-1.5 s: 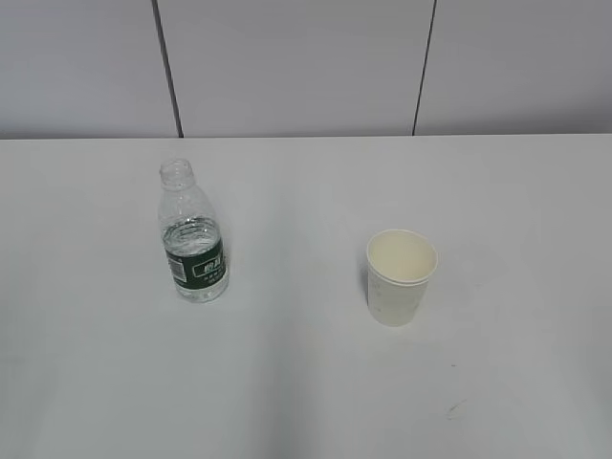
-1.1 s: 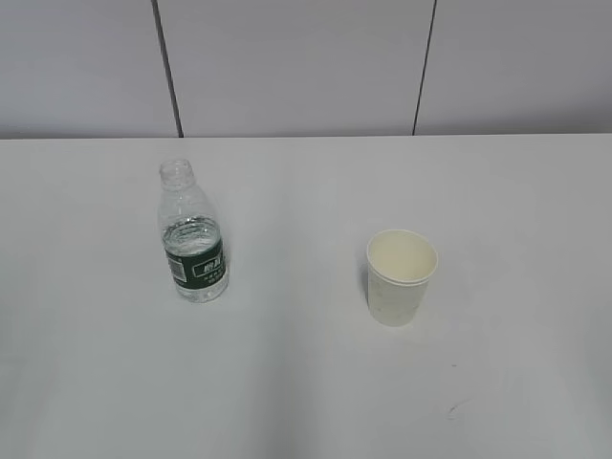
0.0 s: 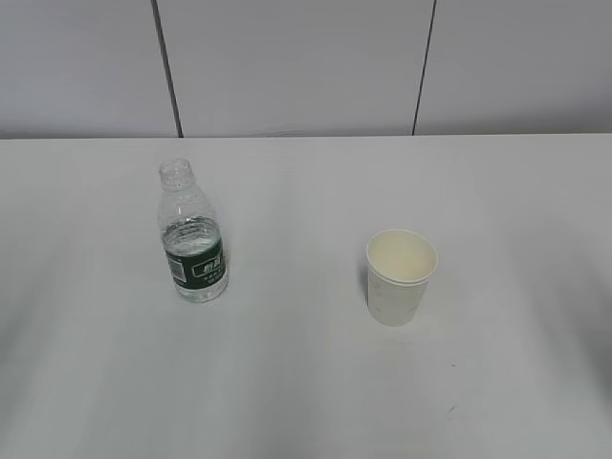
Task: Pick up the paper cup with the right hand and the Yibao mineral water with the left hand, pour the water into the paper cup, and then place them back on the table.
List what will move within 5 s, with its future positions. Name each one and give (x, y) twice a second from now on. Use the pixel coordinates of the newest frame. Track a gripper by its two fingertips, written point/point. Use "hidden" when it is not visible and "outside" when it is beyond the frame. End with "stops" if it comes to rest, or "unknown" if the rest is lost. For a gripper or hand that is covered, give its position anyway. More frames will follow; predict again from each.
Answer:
white paper cup: (399, 276) (399, 276) (399, 276) (399, 276) (399, 276) (396, 275) (391, 274) (390, 274) (389, 273) (386, 272) (370, 266)
robot's left gripper: outside outside (21, 215)/(72, 227) (71, 292)/(112, 311) (72, 293)/(113, 312) (72, 293)/(113, 312) (76, 283)/(116, 302) (113, 257)/(150, 277) (163, 249)/(195, 269) (193, 238)/(222, 256) (195, 233)/(224, 252)
robot's right gripper: outside (540, 195)/(599, 172) (480, 282)/(523, 256) (440, 320)/(474, 289) (403, 315)/(427, 278) (382, 309)/(401, 270) (366, 306)/(384, 269) (368, 300)/(384, 269) (368, 300)/(384, 269) (368, 300)/(384, 269) (349, 298)/(364, 266)

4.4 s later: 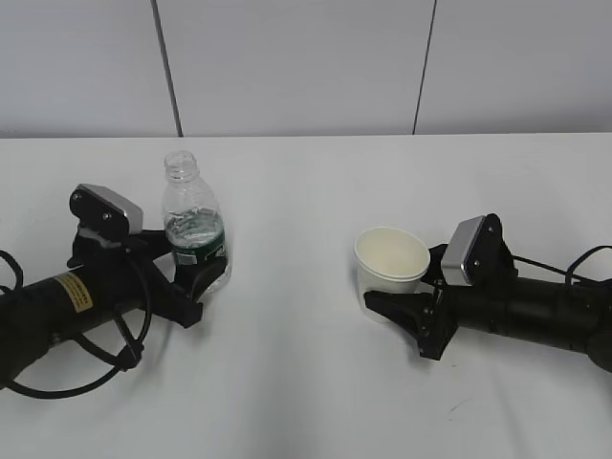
clear water bottle with green label: (195, 228) (195, 228) (195, 226) (191, 214) (187, 193) (183, 173) (183, 169) (187, 171) (189, 174) stops
white paper cup: (389, 273) (373, 267) (356, 245) (330, 240) (299, 254) (268, 269) (255, 260) (256, 261) (258, 264) stops
robot's left gripper: (191, 241)/(220, 260) (195, 233)/(224, 252) (197, 234)/(223, 251) (196, 233)/(220, 249) (186, 197)/(211, 219) (179, 164)/(203, 192) (184, 146)/(202, 179) (183, 143)/(195, 177) (182, 141)/(189, 174) (182, 141)/(185, 172) (183, 140)/(184, 171)
robot's right gripper: (368, 300)/(384, 269) (356, 301)/(371, 269) (332, 271)/(345, 239) (309, 276)/(316, 243) (292, 289)/(297, 256) (260, 304)/(260, 268) (246, 292)/(244, 258) (252, 293)/(251, 262) (259, 297)/(255, 267) stops

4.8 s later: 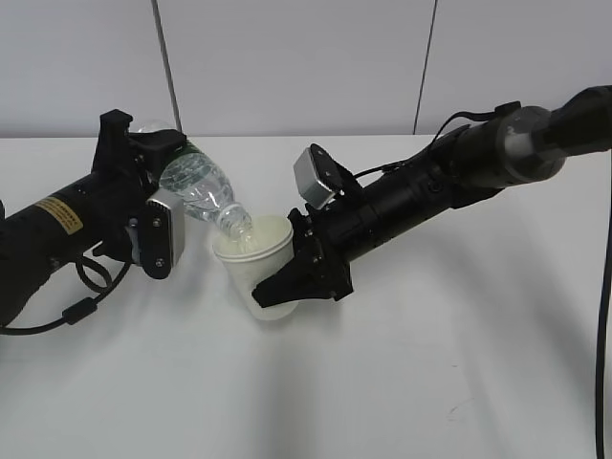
clear water bottle with green label: (190, 177) (191, 176) (194, 177) (199, 177) (178, 163) (176, 163) (184, 173) (201, 195) (225, 226) (238, 241) (239, 244)
white paper cup: (259, 265) (259, 265) (259, 264) (257, 259) (264, 249) (310, 211) (353, 185) (368, 178) (371, 173) (374, 172) (373, 180)
robot's left gripper: (183, 141)/(184, 171) (183, 139)/(184, 169) (188, 140)/(194, 171) (186, 164)/(205, 194) (168, 157)/(194, 180) (176, 173)/(204, 189) (191, 187)/(217, 200) (201, 197)/(226, 211) (232, 237)/(253, 254) (243, 252)/(263, 271) (243, 252)/(267, 274)
robot's right gripper: (258, 298)/(254, 269) (258, 298)/(254, 269) (258, 297)/(255, 267) (255, 290)/(253, 259) (255, 284)/(253, 253) (303, 232)/(305, 206) (349, 212)/(353, 188) (353, 197)/(364, 175) (353, 192)/(369, 172) (355, 195)/(372, 177) (354, 199)/(372, 180)

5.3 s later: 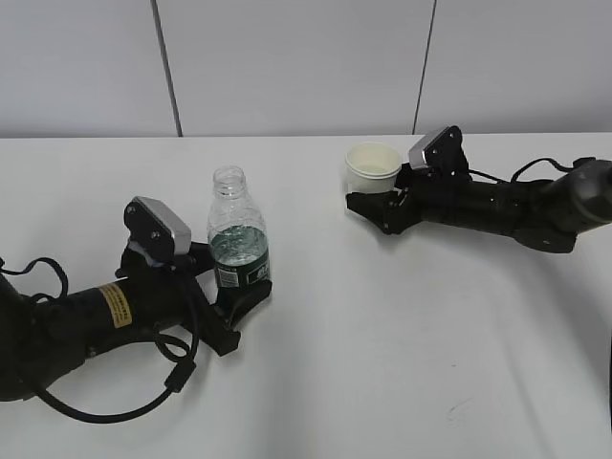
robot's left gripper: (241, 259)/(267, 284) (181, 269)/(208, 291) (86, 257)/(122, 271) (55, 254)/(95, 264) (48, 253)/(88, 263) (38, 207)/(77, 215) (16, 167)/(55, 173) outside outside outside outside
robot's right gripper: (350, 202)/(374, 178) (393, 212)/(412, 189) (443, 207)/(464, 187) (478, 182)/(508, 173) (530, 148)/(563, 158) (532, 134)/(566, 143) (530, 137)/(564, 147) (522, 145)/(556, 153) (518, 98)/(549, 114) (509, 96)/(538, 113) (503, 98)/(530, 114)

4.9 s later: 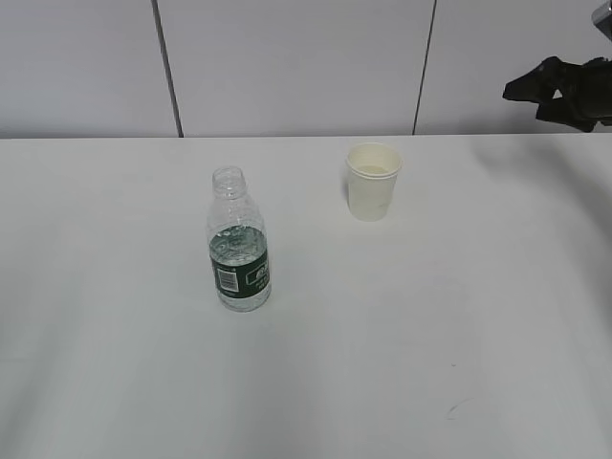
robot's right gripper: (503, 98)/(531, 114) (501, 95)/(527, 110) (502, 61)/(525, 78) (516, 37)/(536, 55) (516, 37)/(536, 55) (515, 49)/(536, 66) (522, 89)/(551, 102) (522, 147)/(566, 153) (571, 133)/outside outside outside

